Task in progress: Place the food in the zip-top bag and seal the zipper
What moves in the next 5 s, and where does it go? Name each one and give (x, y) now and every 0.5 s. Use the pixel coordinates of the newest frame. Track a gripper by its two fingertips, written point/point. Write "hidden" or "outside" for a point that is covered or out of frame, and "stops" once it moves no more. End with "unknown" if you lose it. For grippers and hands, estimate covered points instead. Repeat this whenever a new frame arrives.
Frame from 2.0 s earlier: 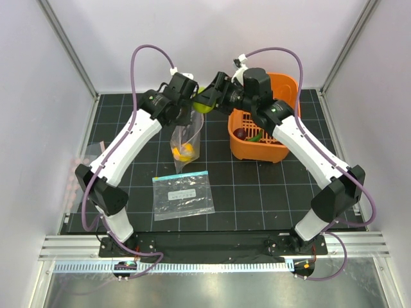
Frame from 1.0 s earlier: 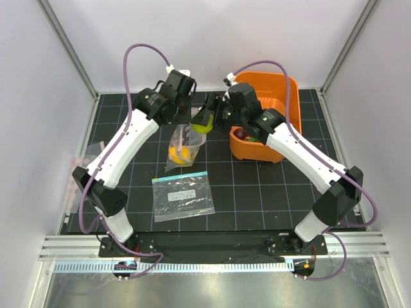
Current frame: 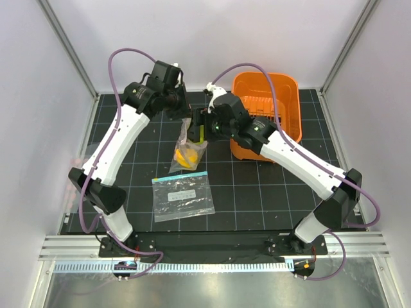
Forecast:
clear zip-top bag with pink zipper: (188, 142) (190, 138) (195, 133) (193, 131) (183, 129) stops
green apple: (198, 133) (198, 139) (200, 144) (196, 134) (184, 131) stops
yellow-orange fruit: (186, 157) (185, 155) (189, 154) (187, 152) (177, 150) stops
orange plastic basket: (265, 117) (265, 117) (265, 117) (265, 117) (265, 117) (265, 117) (257, 119) (248, 124) (252, 135) (250, 147) (250, 148)
dark purple round fruit: hidden hidden hidden hidden (276, 145) (276, 145) (275, 144) (267, 139) (253, 139) (247, 151) (246, 153)
dark red round fruit: hidden hidden (240, 134) (240, 134) (240, 134) (240, 134) (237, 136) (234, 142) (232, 152) (226, 160) (227, 161)
dark red pointed fruit: hidden hidden hidden hidden (263, 145) (263, 145) (261, 146) (258, 151) (251, 166) (243, 178) (245, 182)
green chili pepper: hidden hidden hidden (255, 137) (255, 137) (255, 137) (251, 138) (245, 143) (242, 151) (234, 159) (234, 162)
robot's left gripper: (193, 116)/(193, 116) (195, 113)/(195, 113) (193, 114)/(193, 114) (187, 113)/(187, 113) (176, 111)/(177, 111) (175, 111)/(175, 111) (176, 115)/(176, 115) (176, 117)/(176, 117) (176, 113)/(176, 113) (176, 114)/(176, 114) (180, 115)/(180, 115)
robot's right gripper: (187, 135)/(203, 132) (188, 133)/(203, 130) (199, 124)/(219, 122) (211, 124)/(231, 124) (243, 108)/(264, 113) (278, 127)/(301, 135) (281, 141)/(300, 152) (291, 138)/(292, 138) (311, 129)/(313, 129) (294, 158)/(310, 163) (292, 136)/(313, 141)

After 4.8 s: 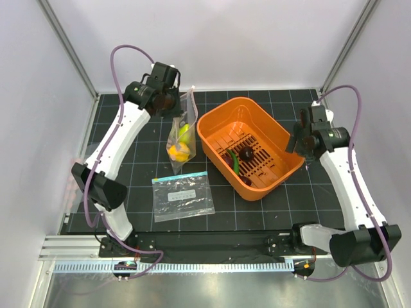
green apple: (184, 134) (184, 134) (184, 134) (186, 135) (187, 134) (177, 129) (178, 134) stops
orange plastic basket: (250, 148) (250, 148) (255, 144) (262, 141) stops
dark purple round fruit: (246, 153) (246, 153) (251, 150) (259, 146) (259, 146) (260, 145) (264, 144) (266, 144) (266, 143) (265, 143) (250, 119)
dark red pointed fruit: (245, 182) (245, 182) (253, 177) hidden hidden hidden hidden hidden hidden hidden hidden
green chili pepper: (234, 162) (234, 162) (241, 158) (248, 153) stops
robot's left gripper: (179, 115)/(179, 115) (180, 115)/(180, 115) (180, 115)/(180, 115) (180, 113)/(180, 113) (181, 114)/(181, 114) (166, 113)/(166, 113) (179, 121)/(179, 121) stops
robot's right gripper: (293, 151)/(313, 157) (267, 134)/(286, 137) (256, 136)/(273, 138) (266, 134)/(286, 139) (249, 138)/(269, 143) (253, 146)/(265, 149) (248, 110)/(257, 113) (244, 109)/(266, 115) (261, 135)/(282, 141) (260, 141)/(274, 144) (253, 125)/(267, 128)

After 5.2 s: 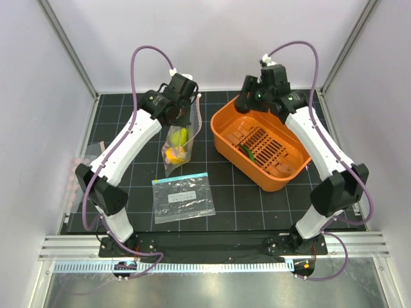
green apple: (179, 137) (179, 138) (188, 141) (185, 139) (182, 136) (183, 135) (181, 132) stops
orange plastic basket: (262, 141) (265, 141) (265, 141) (265, 141) (265, 141) (265, 141) (265, 141) (262, 145) (267, 145) (272, 147) (272, 147)
dark purple round fruit: (242, 106) (199, 108) (189, 124) (185, 150) (185, 147) (189, 144) (188, 139) stops
robot's left gripper: (182, 122)/(182, 122) (184, 123)/(184, 123) (177, 123)/(177, 123) (173, 121)/(173, 121) (174, 123)/(174, 123) (178, 117)/(178, 117) (173, 114)/(173, 114) (170, 112)/(170, 112) (171, 111)/(171, 111) (171, 112)/(171, 112) (174, 116)/(174, 116)
robot's right gripper: (237, 102)/(251, 105) (193, 103)/(204, 105) (182, 122)/(194, 123) (186, 123)/(206, 122) (241, 129)/(256, 131) (236, 144)/(252, 145) (224, 134)/(235, 133) (220, 131)/(221, 131) (229, 124)/(234, 124) (226, 118)/(244, 119) (244, 128)/(259, 131)

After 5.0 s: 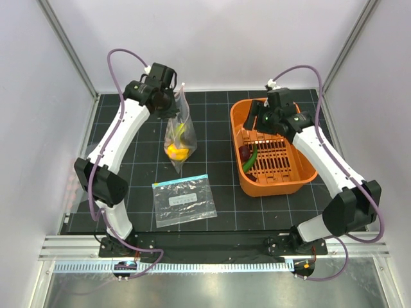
clear zip-top bag with pink zipper: (180, 130) (182, 133) (183, 128) (186, 133) (190, 133) (193, 137) (197, 139) (197, 139) (196, 135) stops
green apple: (180, 132) (182, 133) (185, 129) (183, 132) (185, 134) (194, 138) (199, 140) stops
yellow-orange fruit: (178, 151) (177, 153) (179, 148) (175, 150) (176, 151) (185, 155) stops
dark purple round fruit: (187, 139) (189, 142) (190, 137) (188, 141) (193, 143) (199, 147) stops
dark red round fruit: (244, 153) (244, 153) (244, 154) (245, 143) (231, 109) (214, 115) (203, 123) (194, 137) stops
robot's left gripper: (174, 116)/(174, 116) (182, 118)/(182, 118) (173, 111)/(173, 111) (186, 118)/(186, 118) (192, 119)/(192, 119) (192, 122)/(192, 122) (194, 121)/(194, 121) (192, 120)/(192, 120) stops
robot's right gripper: (245, 126)/(259, 129) (238, 150)/(254, 154) (236, 152)/(249, 156) (239, 142)/(252, 145) (226, 104)/(238, 108) (199, 114)/(210, 115) (197, 117)/(209, 118) (196, 120)/(215, 123) (248, 114)/(257, 117) (252, 157)/(265, 161) (250, 163)/(259, 166)

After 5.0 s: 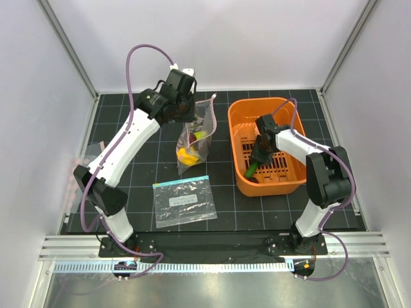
clear zip-top bag with pink zipper: (196, 133) (197, 133) (199, 133) (200, 133) (208, 132) (209, 132) (209, 131) (212, 129) (201, 127) (185, 128) (188, 131)
green apple: (199, 138) (200, 138) (204, 137) (205, 137) (213, 137) (213, 137) (212, 137) (215, 135) (204, 132) (189, 131) (194, 135)
yellow-orange fruit: (187, 156) (188, 156) (191, 154) (192, 153) (202, 153) (201, 154) (201, 155) (208, 156) (195, 152) (173, 149) (183, 153)
dark purple round fruit: (202, 149) (202, 149) (206, 147) (207, 147) (217, 145) (218, 146) (217, 146) (221, 143) (208, 141) (191, 141) (198, 143)
dark red round fruit: (193, 138) (193, 138) (195, 136) (196, 136) (205, 135) (207, 135) (206, 136) (207, 134) (196, 131) (181, 130) (184, 134)
green chili pepper: (254, 164) (259, 127) (238, 105) (218, 112) (218, 109) (213, 121) (210, 134) (212, 134) (199, 135) (182, 137) (188, 140)
robot's left gripper: (192, 118)/(192, 118) (193, 118)/(193, 118) (194, 117)/(194, 117) (193, 116)/(193, 116) (202, 113)/(202, 113) (208, 113)/(208, 113) (206, 111)/(206, 111) (202, 110)/(202, 110) (194, 109)/(194, 109) (178, 106)/(178, 106) (179, 115)/(179, 115)
robot's right gripper: (252, 163)/(259, 165) (258, 128)/(265, 130) (236, 96)/(241, 98) (208, 116)/(213, 118) (215, 102)/(221, 103) (208, 110)/(223, 111) (220, 109)/(237, 111) (228, 120)/(229, 120) (226, 102)/(229, 102) (263, 110)/(282, 116) (297, 125)/(318, 135)

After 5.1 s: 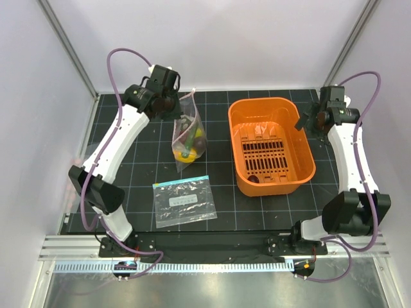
yellow-orange fruit: (185, 154) (185, 156) (183, 157) (182, 158) (181, 158) (179, 158) stops
orange plastic basket: (271, 147) (270, 135) (265, 122) (257, 119) (252, 130) (249, 116) (246, 131) (250, 137) (255, 138) (265, 137) (271, 135)
dark red pointed fruit: (252, 180) (255, 146) (258, 123) (259, 123) hidden (245, 129) (261, 134) (268, 131) (267, 121) (273, 116) (274, 117)
green chili pepper: (189, 141) (189, 143) (187, 144) (186, 144) (185, 144) stops
robot's right gripper: (300, 130)/(321, 141) (297, 145)/(299, 146) (292, 126)/(294, 127) (288, 129)/(290, 130) (283, 139)/(284, 140) (281, 126)/(283, 128) (279, 137)/(281, 138) (280, 138)/(282, 139) (289, 141)/(291, 141) (301, 140)/(306, 141) (304, 118)/(320, 122)

